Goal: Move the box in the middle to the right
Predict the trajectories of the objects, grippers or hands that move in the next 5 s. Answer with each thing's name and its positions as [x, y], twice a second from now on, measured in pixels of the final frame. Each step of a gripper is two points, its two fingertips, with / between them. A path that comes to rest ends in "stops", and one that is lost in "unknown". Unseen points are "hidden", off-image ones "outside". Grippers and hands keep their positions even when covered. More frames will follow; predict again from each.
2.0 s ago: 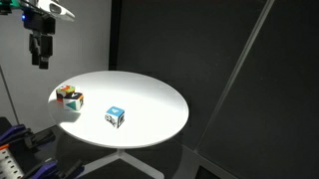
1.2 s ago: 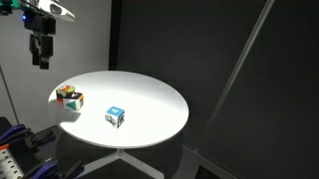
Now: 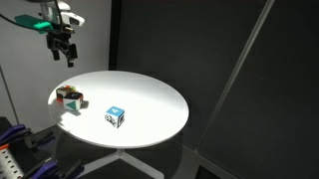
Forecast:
gripper: [70, 68]/[57, 61] [74, 72]/[59, 67] [77, 77]/[60, 73] [78, 80]/[60, 77] [78, 81]/[60, 77] [76, 81]/[58, 78] [78, 85]/[60, 84] [78, 91]/[60, 89] [80, 93]/[62, 92] [80, 96]/[62, 94] [80, 97]/[63, 96]

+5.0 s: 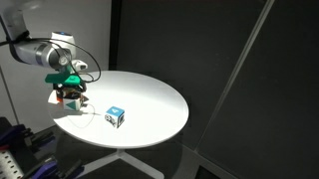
patterned cube with black top and teal triangle: [73, 101] [73, 101] [73, 101] [75, 102] [81, 100] [89, 99] [95, 98] [96, 97] [97, 97] [100, 97] [104, 96]
gripper: [80, 97]/[63, 96] [81, 98]/[64, 98] [81, 99]/[65, 98] [77, 99]/[71, 99] [81, 97]/[78, 96] [90, 96]/[88, 94] [95, 95]/[94, 94] [95, 95]/[94, 93] [95, 95]/[94, 93] [98, 94]/[98, 93] [102, 93]/[103, 92]

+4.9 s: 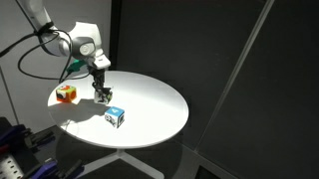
patterned cube with black top and teal triangle: [103, 96] [107, 96] [108, 97] [108, 97] [108, 97] [105, 98] [102, 101] [99, 106] stops
gripper: [101, 93]/[102, 92] [104, 93]/[106, 91] [106, 93]/[109, 91] [106, 93]/[108, 92] [106, 93]/[108, 92] [102, 93]/[105, 92] [99, 97]/[102, 96] [96, 103]/[101, 101] [90, 103]/[103, 97] [85, 100]/[96, 93] [83, 100]/[89, 92]

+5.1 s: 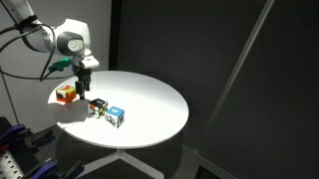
gripper: [83, 100]/[88, 92] [83, 95]/[80, 88] [85, 93]/[79, 87] [85, 93]/[79, 87] [82, 89]/[74, 83] [75, 84]/[64, 77] [72, 76]/[61, 69] [70, 68]/[58, 62] [64, 61]/[51, 54] [62, 54]/[46, 48] [60, 54]/[44, 48]

